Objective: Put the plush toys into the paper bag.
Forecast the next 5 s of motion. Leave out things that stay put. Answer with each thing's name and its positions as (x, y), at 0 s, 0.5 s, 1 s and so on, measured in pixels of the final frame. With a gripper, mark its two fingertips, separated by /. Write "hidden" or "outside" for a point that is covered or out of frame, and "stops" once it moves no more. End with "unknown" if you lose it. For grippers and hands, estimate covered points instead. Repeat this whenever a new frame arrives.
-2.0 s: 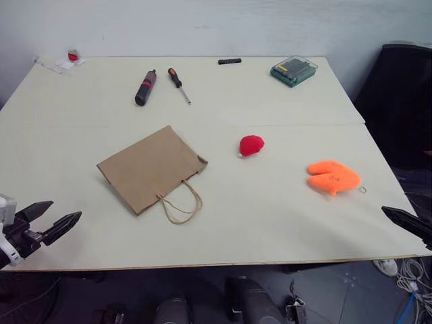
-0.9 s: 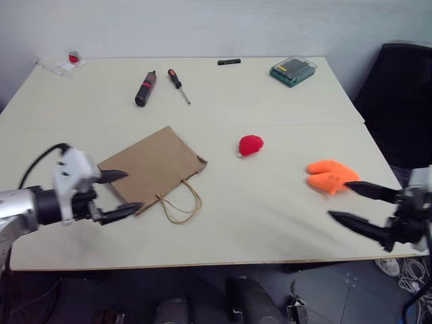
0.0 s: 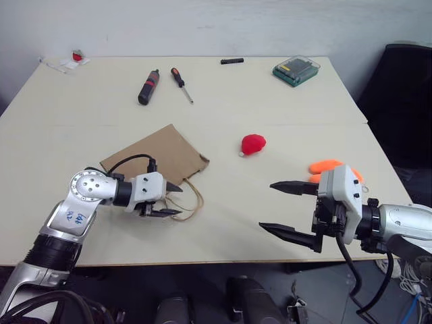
brown paper bag: (155, 169) (172, 173) (185, 180) (187, 185) (182, 197) (180, 197) (182, 193) (190, 186) (182, 189) (182, 186) (181, 184)
orange plush toy: (333, 177) (333, 177) (333, 174) (331, 173) (331, 173) (332, 174) (333, 174) (333, 174) (333, 174) (322, 172) (273, 169)
left gripper: (184, 191)/(182, 212) (213, 176)/(213, 179) (225, 173)/(224, 176) (227, 141)/(227, 144) (238, 148)/(238, 151) (238, 149)/(238, 152) (228, 140)/(228, 144) (220, 158)/(219, 161) (218, 162)/(217, 165) (216, 157)/(215, 160) (213, 153)/(213, 155)
right gripper: (259, 223)/(269, 186) (254, 215)/(267, 181) (220, 190)/(221, 187) (201, 199)/(202, 196) (190, 206)/(190, 202) (190, 204)/(190, 199) (192, 195)/(193, 191) (277, 198)/(281, 193) (332, 194)/(356, 178) (319, 185)/(332, 173) (282, 177)/(285, 169)

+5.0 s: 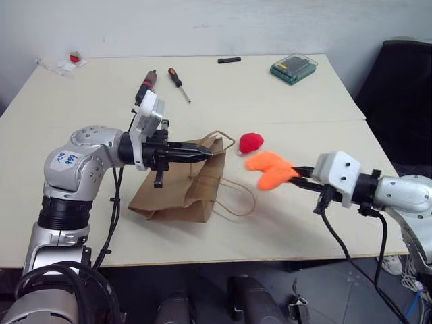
brown paper bag: (181, 184) (178, 180) (174, 186) (171, 186) (166, 185) (166, 184) (167, 184) (164, 190) (179, 182) (173, 176) (175, 167)
orange plush toy: (273, 169) (207, 182) (193, 188) (188, 184) (181, 186) (182, 184) (184, 183) hidden hidden hidden (186, 172)
red plush toy: (251, 143) (251, 143) (245, 142) (245, 142) (242, 142) (224, 150) (202, 161) hidden hidden hidden (196, 178)
left gripper: (213, 153)/(213, 155) (220, 153)/(219, 156) (228, 156)/(227, 159) (213, 142)/(212, 144) (196, 137)/(196, 140) (200, 138)/(200, 141) (206, 140)/(206, 143) (215, 141)/(214, 144) (232, 125)/(231, 128) (246, 127)/(246, 130) (216, 130)/(215, 134)
right gripper: (282, 177)/(285, 169) (208, 182)/(208, 175) (185, 196)/(184, 186) (200, 200)/(196, 162) (244, 149)/(264, 127) (221, 153)/(235, 140) (198, 163)/(203, 153) (178, 169)/(178, 163) (191, 182)/(192, 174) (174, 182)/(176, 175) (186, 191)/(195, 169)

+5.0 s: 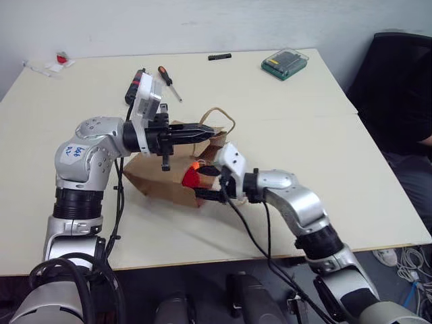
brown paper bag: (175, 167) (176, 169) (180, 169) (180, 169) (180, 169) (180, 170) (177, 170) (174, 171) (174, 169) (175, 167) (192, 164)
orange plush toy: (186, 172) (184, 173) (189, 173) (189, 173) (189, 174) (189, 174) (188, 174) (186, 174) (186, 173) (186, 172) (199, 168)
red plush toy: (196, 178) (225, 191) (238, 185) (238, 185) (240, 182) (238, 179) (223, 174) (207, 170) (204, 171) (205, 172) (217, 161)
left gripper: (216, 130)/(215, 134) (212, 131)/(211, 134) (215, 131)/(214, 134) (215, 131)/(214, 134) (217, 130)/(216, 133) (220, 128)/(219, 132) (219, 128)/(219, 132) (219, 128)/(218, 132) (217, 129)/(216, 132) (213, 131)/(213, 134) (215, 118)/(215, 121)
right gripper: (186, 191)/(195, 169) (245, 197)/(261, 188) (219, 195)/(235, 176) (234, 186)/(242, 179) (235, 191)/(242, 177) (234, 187)/(243, 175) (215, 185)/(226, 170) (196, 184)/(208, 165) (204, 186)/(218, 169) (232, 197)/(247, 190) (241, 164)/(251, 159)

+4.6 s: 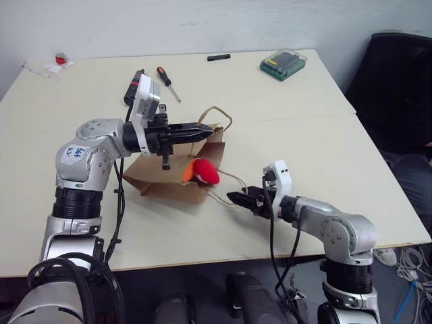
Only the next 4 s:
brown paper bag: (176, 167) (196, 163) (216, 159) (221, 159) (223, 161) (228, 162) (229, 162) (231, 160) (232, 159)
orange plush toy: (186, 171) (202, 167) (218, 162) (223, 165) (225, 166) (230, 167) (230, 167) (230, 162) (230, 161)
red plush toy: (206, 172) (220, 158) (234, 144) (240, 140) (241, 142) (247, 143) stops
left gripper: (214, 130)/(213, 132) (216, 115)/(215, 118) (217, 101)/(218, 104) (214, 99)/(217, 104) (188, 110)/(197, 128) (178, 140)/(190, 164) (193, 148)/(204, 174) (200, 156)/(214, 184) (202, 164)/(216, 183)
right gripper: (226, 194)/(241, 188) (245, 156)/(254, 152) (264, 118)/(267, 115) (266, 131)/(269, 126) (264, 138)/(272, 126) (289, 153)/(299, 141) (268, 173)/(272, 168) (234, 176)/(236, 174) (229, 178)/(231, 176)

